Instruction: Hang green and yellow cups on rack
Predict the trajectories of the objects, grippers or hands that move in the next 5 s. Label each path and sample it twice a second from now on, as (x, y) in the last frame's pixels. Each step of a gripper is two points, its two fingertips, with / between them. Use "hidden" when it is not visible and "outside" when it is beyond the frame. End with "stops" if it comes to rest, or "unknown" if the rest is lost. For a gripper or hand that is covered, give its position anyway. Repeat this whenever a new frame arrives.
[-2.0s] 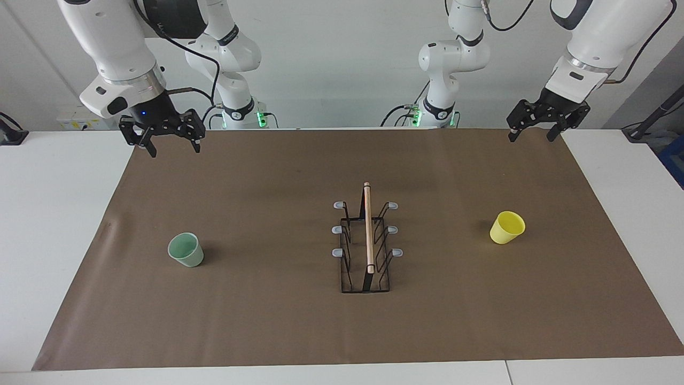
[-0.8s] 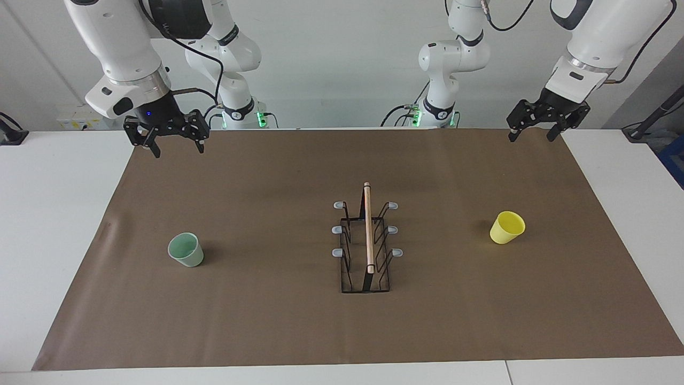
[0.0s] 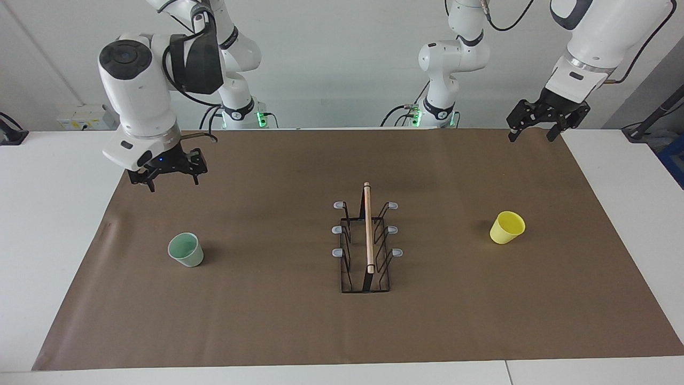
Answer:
robot's right gripper: (154, 188)/(195, 182) (153, 203)/(188, 187) (158, 213)/(182, 191) (176, 234)/(181, 208) (210, 253)/(208, 227) (215, 258)/(213, 233) (213, 258)/(212, 234) (209, 259)/(207, 235) (201, 263)/(196, 239) (193, 266)/(187, 242) (185, 266)/(181, 249)

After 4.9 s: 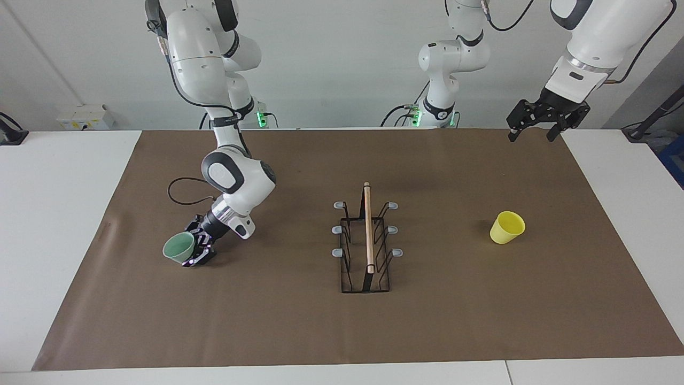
green cup: (182, 248) (182, 246) (201, 230) (237, 217) (271, 203) (290, 196) (316, 192) (331, 195) (335, 199) (340, 201) (343, 212)
robot's left gripper: (514, 139)/(549, 138) (514, 139)/(549, 138) (514, 139)/(549, 138) (514, 139)/(549, 138) (515, 138)/(551, 137) (528, 140)/(562, 137) (519, 142)/(551, 139) (544, 179)/(566, 168) (575, 220)/(565, 196) (566, 221)/(540, 200) (538, 221)/(513, 202)
robot's right gripper: (185, 266)/(181, 249) (186, 263)/(182, 246) (196, 247)/(199, 230) (235, 232)/(246, 216) (267, 218)/(284, 201) (286, 214)/(302, 193) (314, 211)/(331, 190) (333, 210)/(349, 191) (336, 216)/(352, 198) (341, 216)/(357, 198) (343, 228)/(358, 211)

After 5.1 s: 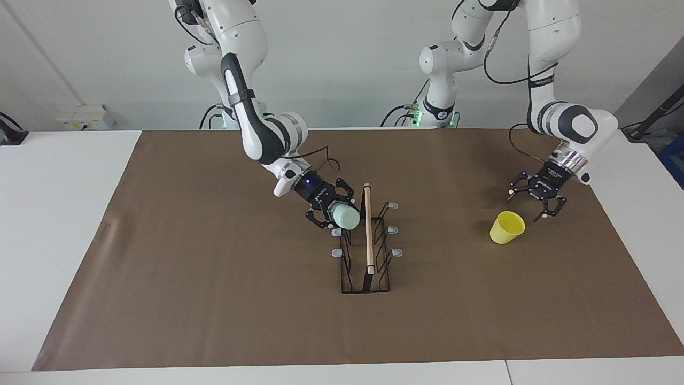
robot's left gripper: (535, 221)/(510, 203) (528, 224)/(501, 208) (521, 228)/(494, 213) (518, 234)/(490, 220) (522, 239)/(493, 226) (521, 244)/(492, 231) (515, 245)/(489, 234) (518, 248)/(497, 239) (525, 251)/(508, 241) (510, 253)/(498, 243) (504, 247)/(502, 236)
robot's right gripper: (344, 230)/(359, 213) (332, 236)/(353, 214) (325, 233)/(348, 213) (322, 220)/(346, 202) (311, 213)/(336, 198) (278, 231)/(303, 217) (256, 247)/(280, 231) (232, 255)/(252, 235) (185, 242)/(203, 215) (167, 207)/(185, 178) (177, 165)/(207, 142)

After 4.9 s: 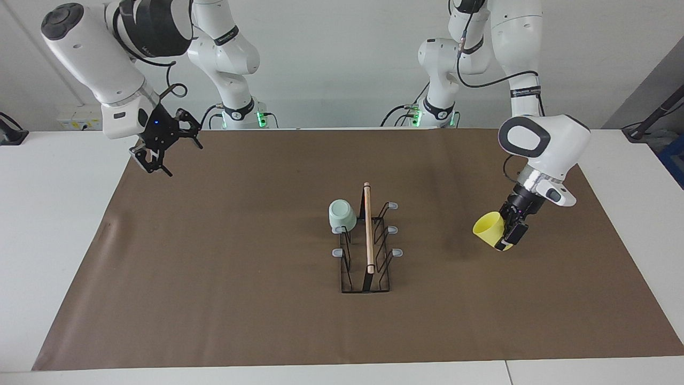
yellow cup: (493, 231) (514, 225) (507, 216) (486, 205) (451, 195) (434, 200) (419, 194) (415, 196) (409, 196) (405, 196) (401, 199)
robot's left gripper: (499, 250)/(494, 239) (513, 243)/(518, 231) (519, 239)/(529, 223) (490, 223)/(499, 204) (459, 212)/(465, 193) (440, 219)/(448, 200) (425, 212)/(433, 193) (421, 214)/(430, 195) (414, 214)/(423, 196) (410, 213)/(419, 196) (405, 214)/(415, 197)
robot's right gripper: (171, 174)/(198, 149) (179, 152)/(212, 134) (159, 153)/(195, 139) (162, 158)/(200, 151) (140, 159)/(179, 154) (139, 157)/(178, 153) (146, 156)/(185, 153) stops

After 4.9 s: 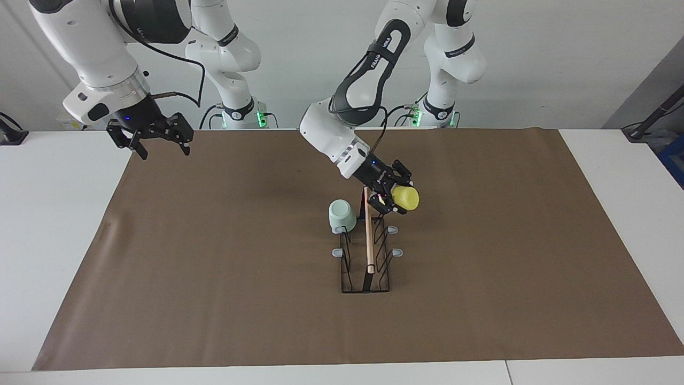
yellow cup: (403, 197) (398, 204) (393, 211) (388, 216) stops
robot's left gripper: (407, 214)/(417, 197) (400, 215)/(412, 195) (400, 217)/(414, 192) (415, 222)/(427, 197) (467, 221)/(480, 195) (516, 226)/(531, 203) (550, 199)/(574, 185) (507, 156)/(542, 153) (502, 138)/(538, 137) stops

